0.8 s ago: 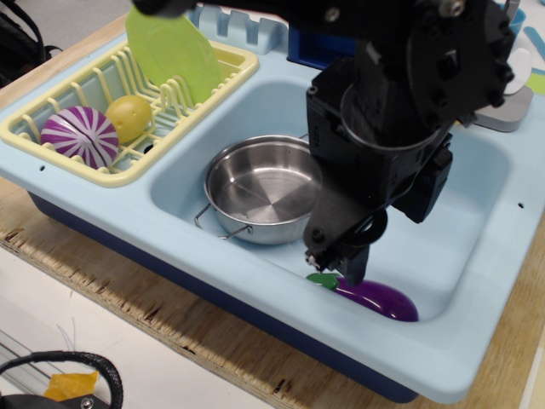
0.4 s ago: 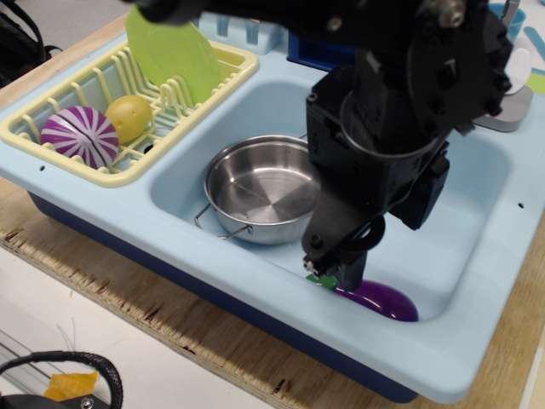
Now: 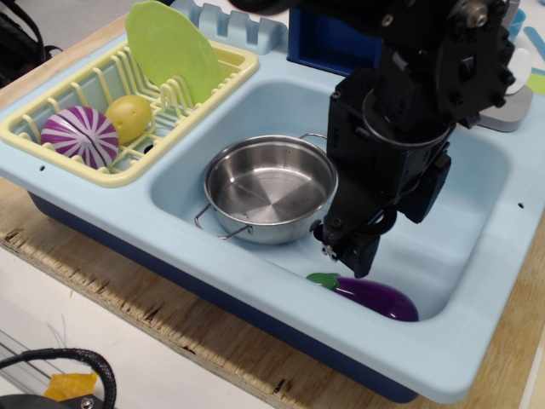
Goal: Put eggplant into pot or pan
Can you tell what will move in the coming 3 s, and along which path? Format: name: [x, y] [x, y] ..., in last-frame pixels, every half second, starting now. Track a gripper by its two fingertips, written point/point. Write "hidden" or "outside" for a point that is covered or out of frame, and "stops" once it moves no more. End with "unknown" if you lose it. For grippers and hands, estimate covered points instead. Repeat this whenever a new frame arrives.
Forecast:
purple toy eggplant: [372, 300] [372, 300] [372, 300] [370, 294] [368, 289] [363, 264] [354, 202]
black robot gripper: [360, 276]/[417, 222] [367, 293]/[418, 236] [373, 310]/[418, 250] [369, 308]/[405, 258] [366, 306]/[393, 265] [359, 286]/[380, 252] [349, 228]/[371, 193]

